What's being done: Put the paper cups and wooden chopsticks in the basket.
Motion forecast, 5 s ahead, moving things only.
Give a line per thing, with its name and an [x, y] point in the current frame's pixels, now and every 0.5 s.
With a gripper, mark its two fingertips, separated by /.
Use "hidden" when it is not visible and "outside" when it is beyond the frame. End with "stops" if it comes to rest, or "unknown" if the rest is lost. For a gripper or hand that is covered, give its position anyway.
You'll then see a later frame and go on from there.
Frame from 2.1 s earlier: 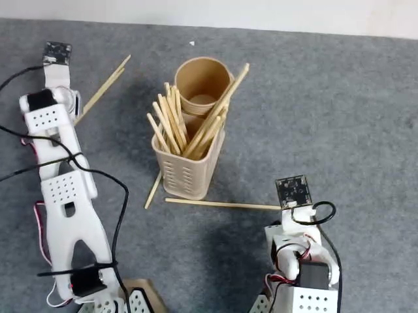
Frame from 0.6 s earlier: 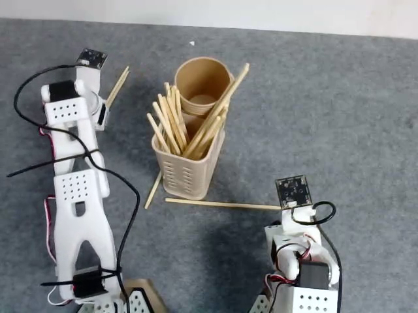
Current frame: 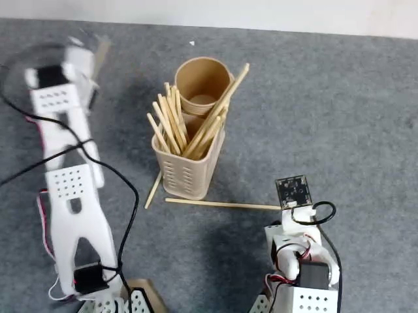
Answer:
wooden chopstick: [88, 90] hidden hidden [213, 61] [211, 84] [209, 108] [209, 112] stops
wooden chopstick: [89, 93] hidden hidden [212, 64] [213, 88] [214, 113] [214, 117] [210, 120] stops
left gripper: [81, 101]/[86, 103] [69, 64]/[76, 65] [133, 80]/[139, 82] [196, 96]/[202, 99] [169, 87]/[183, 95] [141, 78]/[163, 91] [144, 102]/[162, 112] [149, 120]/[158, 124] [158, 118]/[171, 123] [168, 113]/[188, 120] [176, 118]/[185, 122]

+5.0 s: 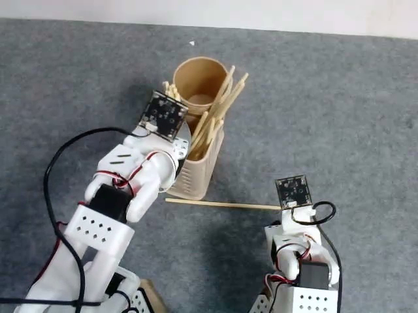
wooden chopstick: [208, 114] [207, 118] [206, 122] [206, 124] [206, 124] [204, 122] [203, 124] [203, 125] [206, 125] [208, 123] [210, 121]
wooden chopstick: [212, 121] [210, 126] [207, 131] [206, 134] [206, 134] [205, 132] [206, 130] [206, 130] [209, 130] [211, 128] [214, 125]
wooden chopstick: hidden hidden hidden [167, 156] [167, 156] [167, 156] [167, 156] [167, 156] [165, 155] [162, 153] [158, 150]
stack of brown paper cups: [201, 89] [201, 88] [201, 88] [201, 88] [201, 88] [200, 87] [201, 88] [201, 88] [203, 88] [206, 86] [209, 83]
left gripper: [176, 118]/[185, 122] [152, 105]/[169, 112] [127, 93]/[152, 101] [111, 115]/[138, 123] [118, 169]/[140, 175] [126, 177]/[148, 185] [122, 172]/[144, 178] [120, 177]/[143, 180] [137, 183]/[156, 185] [142, 180]/[156, 182] [143, 175]/[153, 177]

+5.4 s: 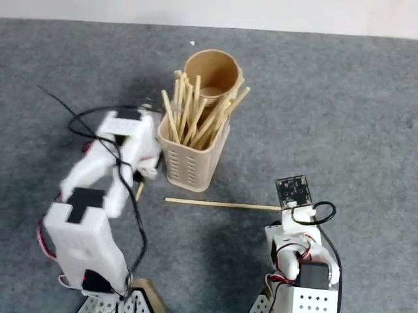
wooden chopstick: [155, 148] [181, 113] [208, 78] [228, 50] [226, 54] [224, 58] [215, 69] [198, 86] [184, 99] stops
left gripper: [144, 171]/[150, 173] [170, 135]/[176, 137] [195, 98]/[202, 101] [216, 70]/[222, 73] [213, 76]/[220, 79] [211, 82]/[218, 85] [186, 97]/[197, 99] [139, 115]/[157, 117] [102, 136]/[125, 138] [108, 167]/[121, 168] [108, 171]/[120, 172]
right gripper: [277, 223]/[285, 222] [277, 223]/[285, 222] [277, 223]/[285, 222] [277, 223]/[285, 222] [277, 223]/[285, 222] [277, 223]/[285, 222] [277, 223]/[285, 222] [277, 223]/[285, 222] [276, 223]/[284, 221] [269, 220]/[277, 218] [273, 208]/[284, 207]

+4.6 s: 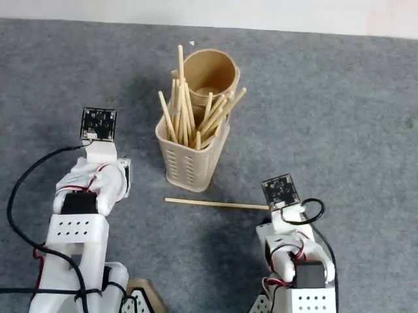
wooden chopstick: [225, 205] [225, 205] [225, 205] [225, 205] [228, 213] [234, 229] [271, 183] [253, 79] [224, 42] [215, 64] [212, 86]
left gripper: [108, 171]/[120, 172] [108, 171]/[120, 172] [108, 171]/[120, 172] [108, 171]/[120, 172] [108, 171]/[120, 172] [108, 171]/[120, 172] [108, 171]/[120, 172] [108, 171]/[120, 172] [108, 171]/[120, 172] [108, 171]/[120, 172] [118, 165]/[129, 167]
right gripper: [268, 220]/[276, 218] [274, 206]/[286, 205] [266, 200]/[281, 205] [259, 202]/[271, 212] [264, 204]/[270, 213] [268, 205]/[273, 211] [291, 159]/[296, 163] outside [217, 0]/[226, 3] [213, 14]/[227, 13] [216, 58]/[233, 54]

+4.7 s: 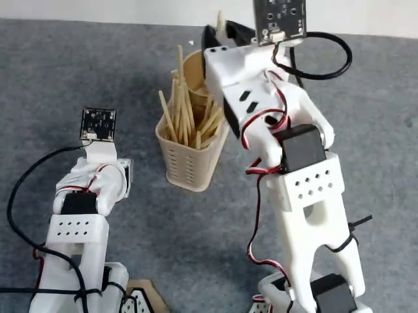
wooden chopstick: [184, 99] [184, 99] [186, 99] [193, 98] [192, 105] [189, 116] [187, 126] stops
wooden chopstick: [214, 70] [211, 99] [208, 122] [204, 120] [202, 121] [202, 124] stops
stack of brown paper cups: [208, 81] [208, 80] [206, 79] [195, 76] [193, 76] stops
left gripper: [108, 171]/[120, 172] [127, 160]/[138, 162] [138, 150]/[148, 152] [121, 141]/[132, 142] [102, 140]/[114, 140] [82, 141]/[96, 141] [61, 142]/[78, 141] [92, 174]/[107, 173] [105, 191]/[118, 190] [106, 198]/[118, 197] [108, 224]/[118, 224]
right gripper: [208, 26]/[227, 22] [222, 85]/[237, 83] [232, 133]/[244, 133] [225, 137]/[236, 138] [240, 138]/[249, 139] [260, 138]/[268, 139] [280, 138]/[287, 139] [277, 168]/[289, 168] [269, 197]/[277, 196] [280, 217]/[289, 218] [282, 220]/[291, 221]

